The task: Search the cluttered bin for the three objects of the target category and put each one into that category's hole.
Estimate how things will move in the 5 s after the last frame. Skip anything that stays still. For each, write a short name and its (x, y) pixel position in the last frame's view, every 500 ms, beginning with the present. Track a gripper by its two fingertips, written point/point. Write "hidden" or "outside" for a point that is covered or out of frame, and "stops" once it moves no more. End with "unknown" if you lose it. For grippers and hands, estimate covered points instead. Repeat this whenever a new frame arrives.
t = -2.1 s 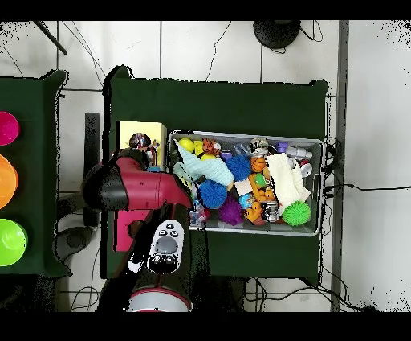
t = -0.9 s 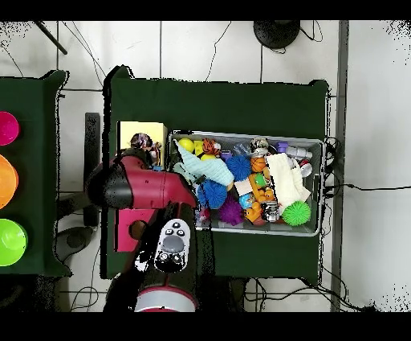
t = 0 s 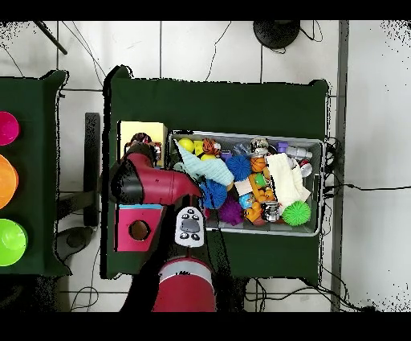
gripper: (149, 136)/(149, 136) (149, 136)/(149, 136) (146, 136)/(150, 136) (141, 136)/(150, 136) (141, 137)/(150, 136) (140, 140)/(149, 139) (140, 145)/(147, 144) (147, 147)/(147, 147) stops

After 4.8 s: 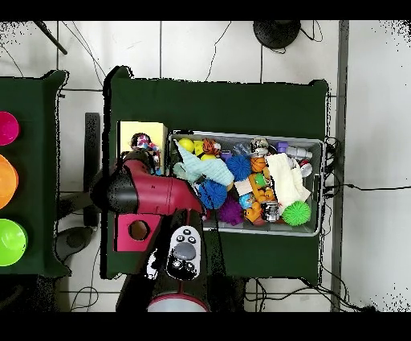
gripper: (149, 147)/(149, 147) (148, 147)/(148, 147) (144, 149)/(144, 149) (143, 149)/(143, 149) (147, 141)/(147, 141) (147, 138)/(147, 138) (147, 137)/(147, 137) (141, 135)/(149, 136) (141, 136)/(149, 137) (142, 149)/(143, 149) (147, 161)/(147, 161)

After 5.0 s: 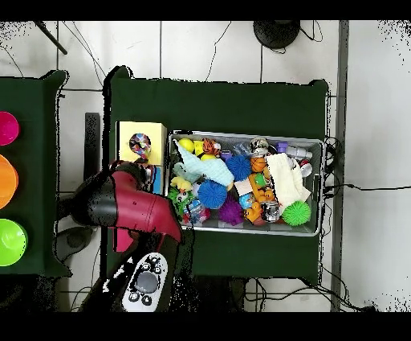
gripper: (146, 158)/(146, 158) (155, 174)/(156, 174) (155, 171)/(169, 172) (180, 151)/(195, 153) (210, 123)/(226, 124) (239, 113)/(255, 113) (250, 114)/(266, 113) (259, 115)/(275, 114) (267, 116)/(283, 116) (270, 122)/(285, 120) (266, 142)/(280, 140)

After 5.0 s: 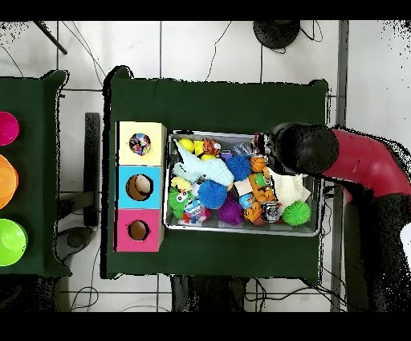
gripper: (266, 140)/(280, 139) (267, 149)/(281, 147) (263, 147)/(277, 144) (260, 155)/(273, 152) (262, 162)/(276, 159) (276, 163)/(289, 161) (291, 168)/(305, 166) (297, 175)/(310, 173) (291, 193)/(304, 190) (280, 199)/(293, 196) (264, 196)/(276, 192)

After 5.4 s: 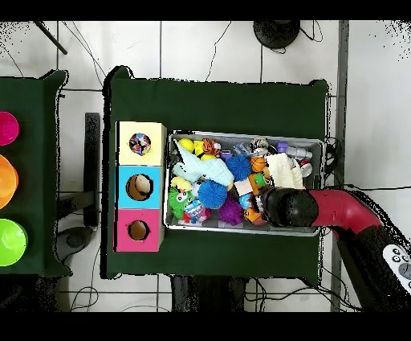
shiny metal cup: (270, 212) (271, 214) (276, 217) (277, 220) (275, 220) (275, 220) (275, 220) (275, 220) (275, 221) (273, 221) (270, 221)
gripper: (255, 197)/(266, 193) (256, 200)/(268, 197) (263, 197)/(274, 194) (269, 198)/(280, 195) (286, 195)/(298, 193) (295, 195)/(307, 192) (292, 198)/(304, 196) (282, 208)/(294, 205) (275, 212)/(287, 208) (264, 212)/(275, 208) (255, 214)/(265, 210)

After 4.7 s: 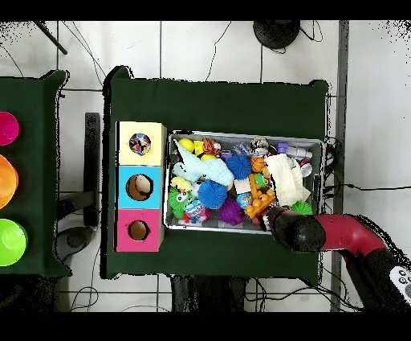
gripper: (261, 213)/(272, 208) (255, 214)/(265, 210) (259, 211)/(269, 207) (265, 205)/(276, 201) (268, 202)/(279, 199) (276, 199)/(288, 195) (288, 194)/(300, 191) (288, 195)/(301, 191) (285, 199)/(297, 195) (277, 204)/(289, 200) (268, 203)/(279, 199)

